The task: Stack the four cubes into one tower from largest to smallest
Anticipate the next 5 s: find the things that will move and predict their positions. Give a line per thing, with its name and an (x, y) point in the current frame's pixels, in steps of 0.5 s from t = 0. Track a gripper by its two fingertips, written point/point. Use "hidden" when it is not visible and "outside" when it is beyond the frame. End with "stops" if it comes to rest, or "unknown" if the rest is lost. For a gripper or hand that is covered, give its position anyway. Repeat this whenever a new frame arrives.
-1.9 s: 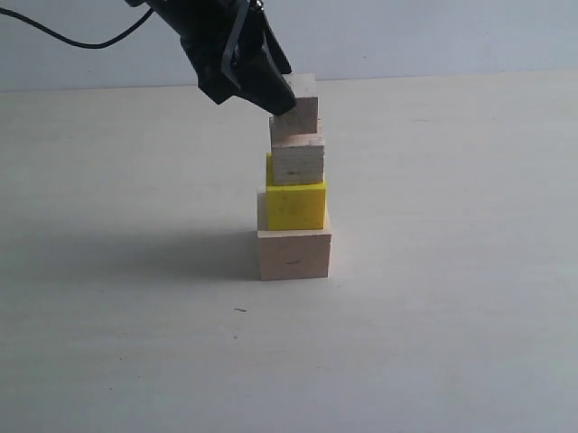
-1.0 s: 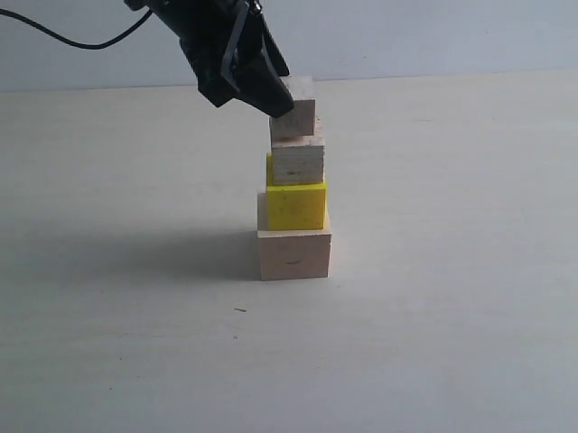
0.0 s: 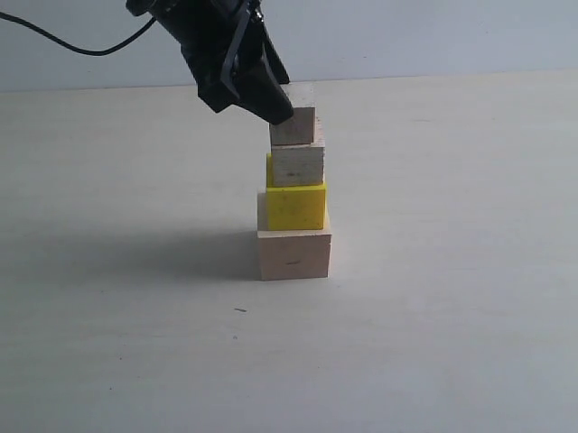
robot's left gripper: (286, 89)/(290, 121) (286, 89)/(290, 121) (286, 83)/(292, 125) (264, 36)/(272, 76) (177, 20)/(177, 20) (143, 3)/(144, 3) (173, 34)/(173, 34) (185, 31)/(185, 31) (186, 31)/(186, 31) (198, 41)/(199, 41) (206, 46)/(207, 46)
robot's right gripper: outside outside outside outside (573, 44)/(573, 44) (420, 104)/(421, 104) (486, 7)/(486, 7) (413, 18)/(414, 18) (436, 40)/(436, 40) outside (458, 53)/(458, 53)

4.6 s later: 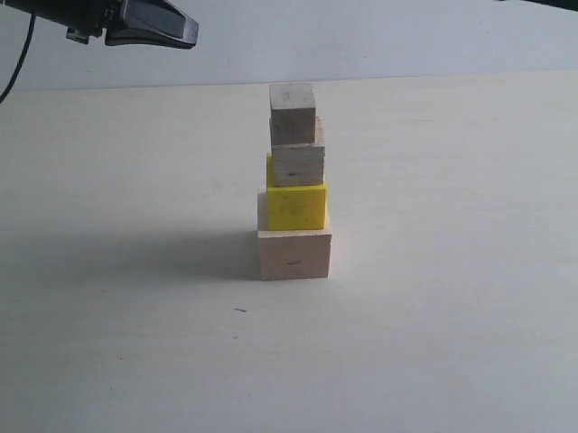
robot's left gripper: (200, 37)/(201, 37) (207, 58)/(207, 58) (219, 86)/(219, 86) (260, 112)/(260, 112) (264, 111)/(264, 111) (275, 116)/(275, 116) stops
robot's right gripper: outside (432, 78)/(432, 79) (376, 116)/(376, 116) (366, 103)/(367, 103) (366, 110)/(366, 110) (365, 117)/(365, 117) (359, 115)/(359, 115) (328, 127)/(328, 128) stops

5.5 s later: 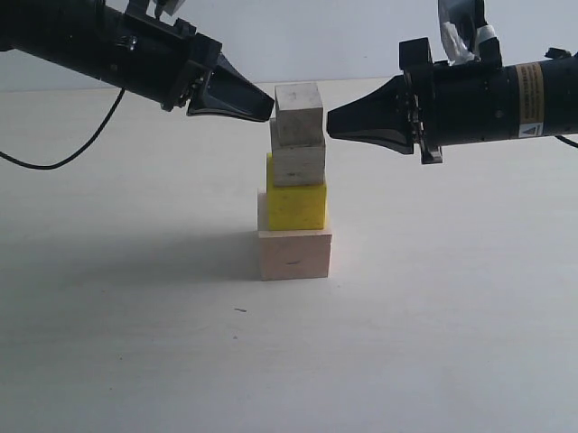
small wooden cube: (299, 115) (299, 115) (294, 117) (294, 117) (294, 117) (292, 116) (294, 115) (293, 111) (293, 113) (285, 114) (284, 114)
medium wooden cube: (297, 152) (297, 152) (297, 152) (297, 152) (297, 152) (296, 152) (293, 149) (293, 149) (293, 149) (286, 150) (284, 150)
robot's left gripper: (274, 113)/(274, 112) (273, 112)/(273, 112) (275, 115)/(275, 115) (273, 120)/(274, 120) (273, 121)/(273, 120) (273, 121)/(273, 121) (272, 122)/(272, 122) (272, 123)/(272, 123) (272, 123)/(272, 123) (263, 118)/(264, 118) (263, 118)/(264, 117)
robot's right gripper: (325, 124)/(325, 125) (319, 126)/(319, 127) (320, 127)/(320, 127) (320, 108)/(320, 108) (319, 110)/(319, 110) (313, 110)/(313, 110) (311, 113)/(311, 113) (308, 96)/(308, 96) (308, 101)/(309, 101) (304, 107)/(304, 107) (303, 107)/(304, 107)

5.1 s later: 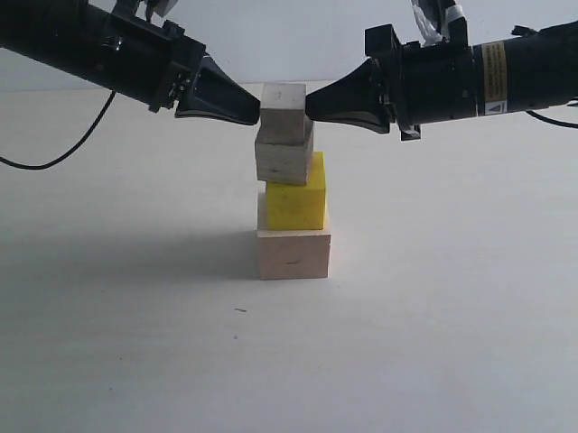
small wooden cube: (284, 114) (284, 114) (284, 114) (284, 114) (286, 115) (286, 115) (286, 115) (286, 115) (286, 115) (292, 117) (298, 118)
medium wooden cube: (284, 150) (284, 150) (284, 150) (285, 150) (286, 150) (286, 151) (286, 151) (286, 151) (286, 151) (292, 153) (298, 155)
robot's left gripper: (263, 118)/(264, 117) (252, 105)/(253, 105) (246, 126)/(246, 126) (260, 133)/(260, 133) (262, 138)/(262, 138) (262, 140)/(262, 140) (262, 140)/(262, 140) (262, 140)/(262, 140) (262, 140)/(262, 140) (279, 151)/(279, 151) (278, 153)/(279, 153)
robot's right gripper: (303, 107)/(304, 107) (324, 105)/(324, 105) (333, 118)/(333, 118) (335, 130)/(335, 130) (315, 141)/(315, 141) (316, 140)/(316, 140) (316, 140)/(316, 140) (316, 139)/(316, 139) (318, 138)/(318, 138) (320, 136)/(320, 136) (319, 141)/(319, 141)

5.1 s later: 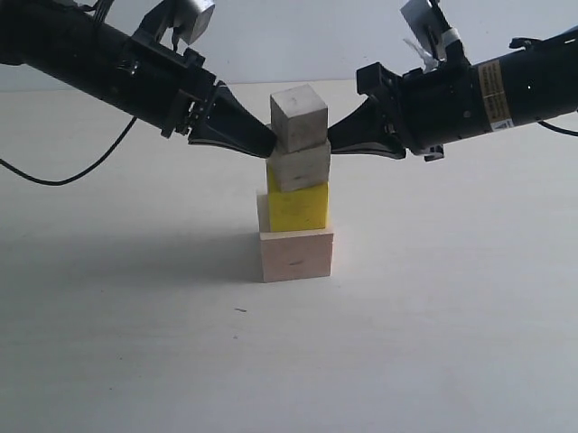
robot's left gripper: (278, 153)/(279, 153) (267, 149)/(267, 149) (267, 149)/(268, 149) (274, 153)/(275, 153) (274, 153)/(275, 153) (268, 138)/(269, 138) (263, 135)/(263, 135) (269, 126)/(269, 126) stops
robot's right gripper: (320, 144)/(320, 144) (316, 149)/(316, 149) (320, 147)/(321, 147) (321, 144)/(321, 145) (320, 145)/(320, 145) (318, 145)/(318, 145) (322, 120)/(322, 120) (316, 116)/(316, 117) (312, 118)/(312, 118) stops

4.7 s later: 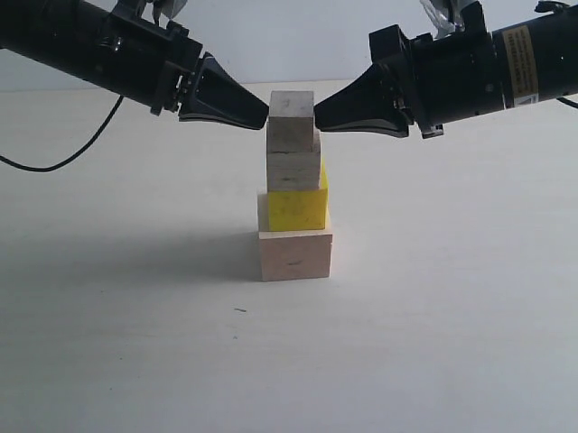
robot's left gripper: (270, 122)/(270, 122) (270, 122)/(270, 122) (265, 121)/(265, 121) (239, 142)/(240, 142) (251, 159)/(251, 159) (254, 166)/(255, 165) (271, 177)/(272, 177) (266, 177)/(266, 177) (263, 177)/(263, 177) (260, 180)/(260, 180) (257, 191)/(257, 191)
robot's right gripper: (310, 119)/(311, 119) (312, 119)/(312, 119) (317, 118)/(317, 118) (326, 113)/(327, 113) (328, 147)/(329, 148) (328, 147)/(328, 147) (328, 147)/(328, 147) (322, 150)/(322, 150) (318, 154)/(318, 154) (331, 149)/(331, 149) (343, 164)/(343, 165)

